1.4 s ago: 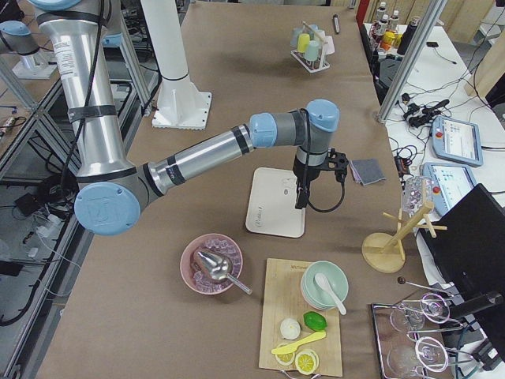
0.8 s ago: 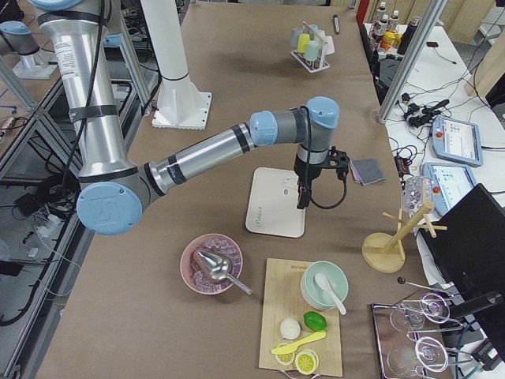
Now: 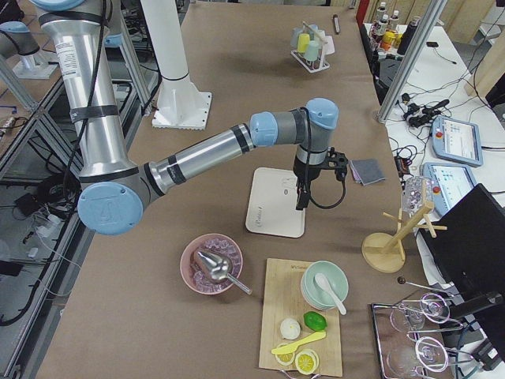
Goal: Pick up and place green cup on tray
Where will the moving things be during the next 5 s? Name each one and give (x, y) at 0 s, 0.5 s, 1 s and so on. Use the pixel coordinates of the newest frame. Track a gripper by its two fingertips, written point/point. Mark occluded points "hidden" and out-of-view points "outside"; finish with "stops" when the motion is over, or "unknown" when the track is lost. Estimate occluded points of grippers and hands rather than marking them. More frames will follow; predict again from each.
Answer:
cream rectangular tray: (277, 201) (277, 201) (277, 201) (277, 201) (277, 201) (277, 201) (277, 202) (278, 203) (279, 201) (281, 196) (287, 175)
robot's left gripper: outside outside outside outside outside (316, 0)/(303, 11) (320, 7)/(307, 20) (322, 10)/(309, 24) (319, 21)/(307, 30) (317, 32)/(305, 33) (314, 40)/(305, 34)
robot's right gripper: (299, 188)/(299, 209) (298, 185)/(299, 206) (295, 192)/(294, 211) (289, 208)/(287, 227) (276, 222)/(274, 242) (274, 229)/(271, 248) (277, 231)/(275, 246) (277, 234)/(277, 240) (277, 237)/(277, 238) (282, 230)/(282, 231) (294, 207)/(294, 208)

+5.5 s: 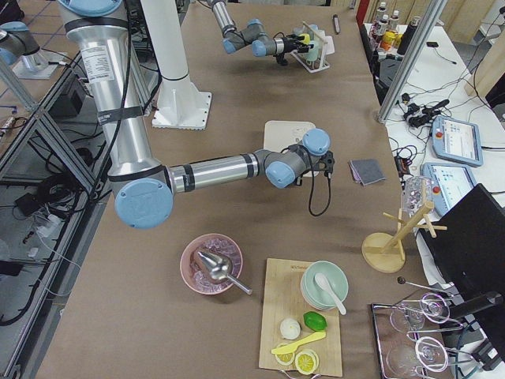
cream rectangular tray: (290, 147) (281, 131) (272, 116) (265, 108) (260, 110) stops
robot's left gripper: (312, 47)/(304, 39) (311, 51)/(303, 42) (312, 54)/(304, 45) (313, 57)/(305, 48) (314, 58)/(306, 49) (315, 58)/(307, 49) (315, 58)/(307, 49) (316, 56)/(310, 50) (316, 56)/(310, 50) (318, 54)/(312, 48) (317, 52)/(312, 46)
robot's right gripper: (294, 175)/(294, 175) (287, 145)/(287, 146) (276, 132)/(276, 133) (266, 127)/(266, 128) (263, 130)/(263, 131) (265, 130)/(264, 134) (275, 139)/(273, 155) (273, 188)/(274, 209) (265, 228)/(268, 254) (259, 247)/(261, 274) (259, 246)/(261, 274)

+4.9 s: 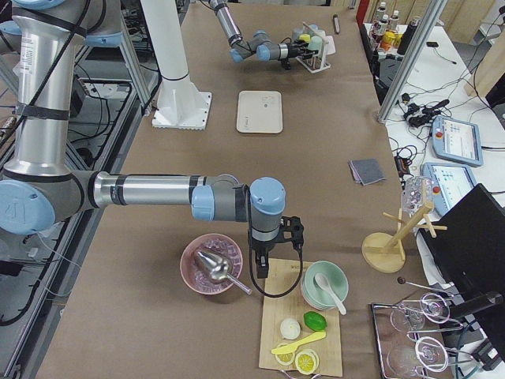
pale green cup: (314, 45) (314, 38) (313, 31) (313, 27) (309, 32) (302, 43) (295, 54) (284, 67) (273, 81) (269, 91) (267, 99)
robot's left gripper: (317, 53)/(313, 46) (316, 47)/(312, 40) (315, 38)/(311, 32) (315, 34)/(312, 28) (314, 31)/(311, 29) (311, 34)/(308, 38) (300, 52)/(295, 59) (286, 67)/(276, 75) (278, 85)/(266, 90) (276, 98)/(264, 101) (272, 104)/(260, 106)

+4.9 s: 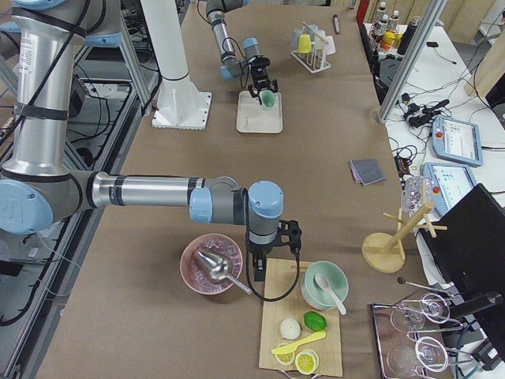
robot's left gripper: (273, 103)/(261, 106) (270, 105)/(258, 108) (268, 106)/(256, 109) (270, 103)/(254, 106) (271, 97)/(255, 100) (272, 92)/(255, 96) (293, 81)/(277, 89) (314, 60)/(302, 72) (326, 36)/(315, 49) (323, 12)/(316, 20) (305, 2)/(300, 7)

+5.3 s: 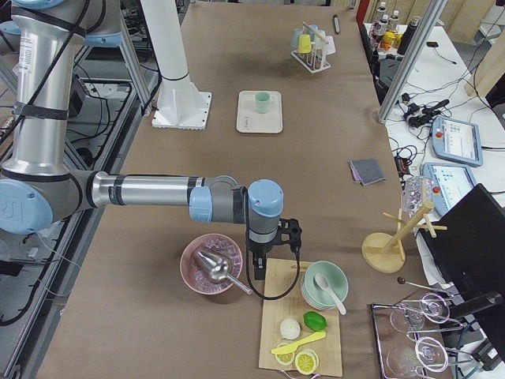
robot's left gripper: outside/(292, 5) outside/(276, 1) outside outside stops

